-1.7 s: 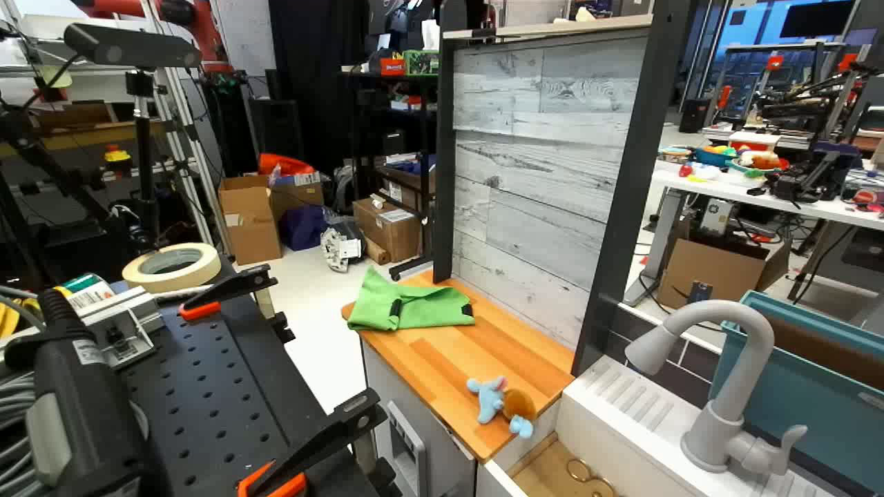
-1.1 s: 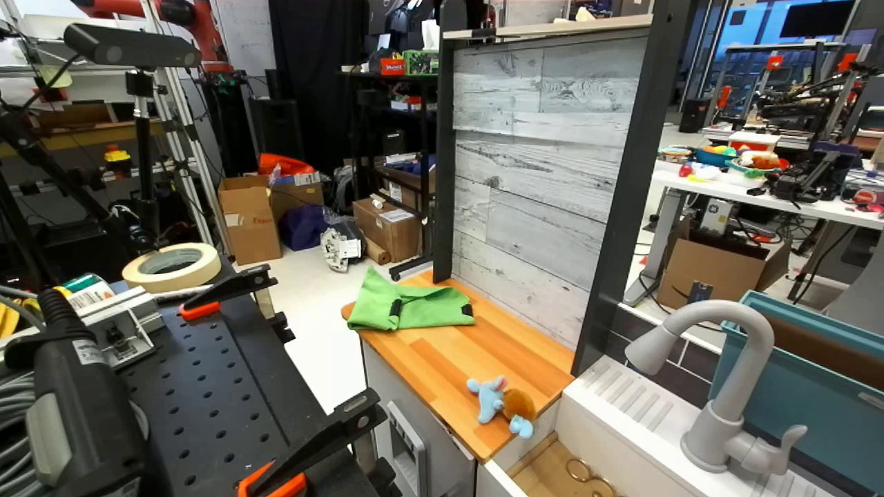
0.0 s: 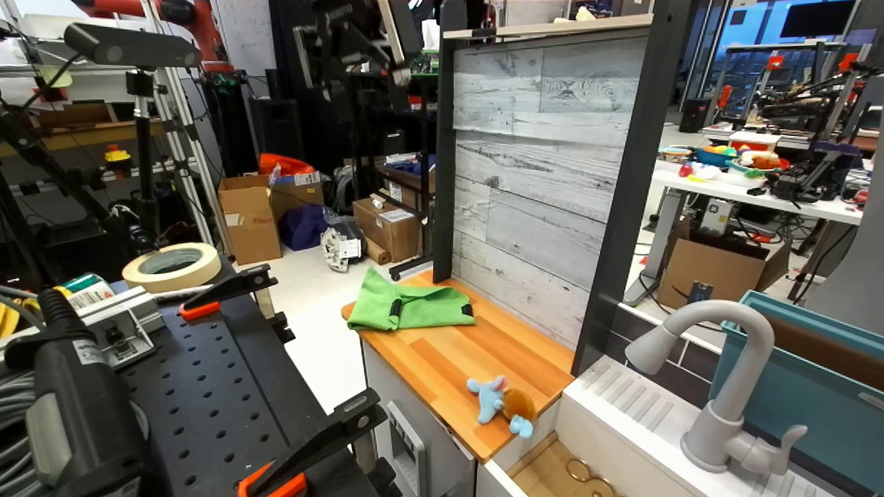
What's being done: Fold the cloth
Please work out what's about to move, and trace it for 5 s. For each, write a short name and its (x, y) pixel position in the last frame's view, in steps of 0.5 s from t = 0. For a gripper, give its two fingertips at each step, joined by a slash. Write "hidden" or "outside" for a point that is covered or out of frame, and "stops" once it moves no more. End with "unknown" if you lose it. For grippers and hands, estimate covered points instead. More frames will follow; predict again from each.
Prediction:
gripper: (403, 111)/(351, 121) (443, 230)/(392, 224) (460, 275)/(411, 263) (461, 283)/(413, 271) (471, 313)/(425, 301) (475, 326)/(436, 309) (469, 334)/(446, 322) (465, 330)/(461, 328) (473, 320)/(470, 318) (443, 288)/(439, 286) (403, 285)/(399, 284)

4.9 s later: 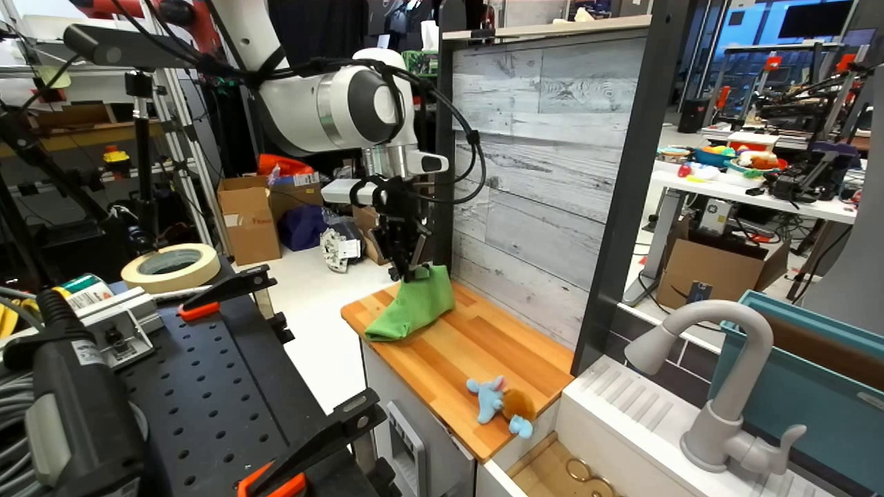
gripper: (412, 280)/(408, 279) (398, 308)/(393, 308) (418, 316)/(392, 313) (421, 313)/(383, 307) (428, 325)/(388, 312) (509, 352)/(469, 315) (615, 391)/(576, 331) (651, 396)/(623, 331) (684, 376)/(660, 311) (690, 349)/(665, 291) (686, 364)/(668, 323)

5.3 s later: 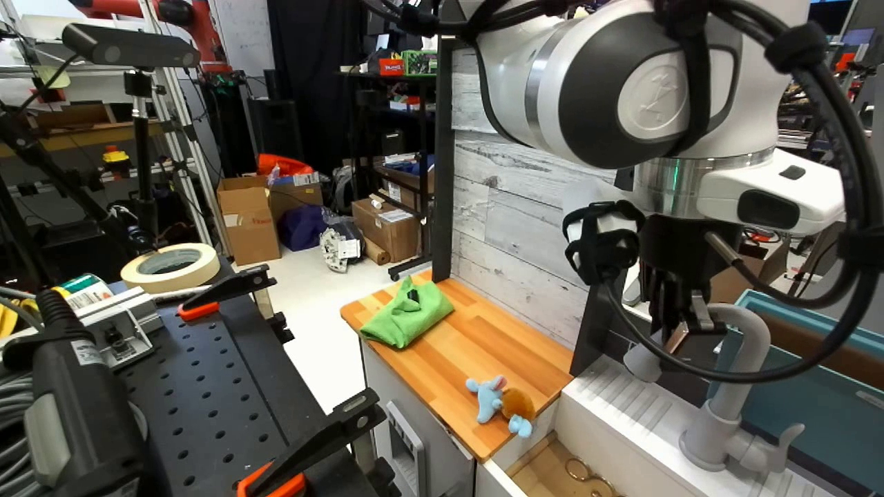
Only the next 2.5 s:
gray toy faucet: (710, 377) (709, 383) (713, 390) (717, 395) stops
gripper: (672, 370)/(661, 346) (683, 382)/(664, 362) (709, 404)/(679, 382) (728, 415)/(690, 394) outside/(622, 463) outside/(528, 440)

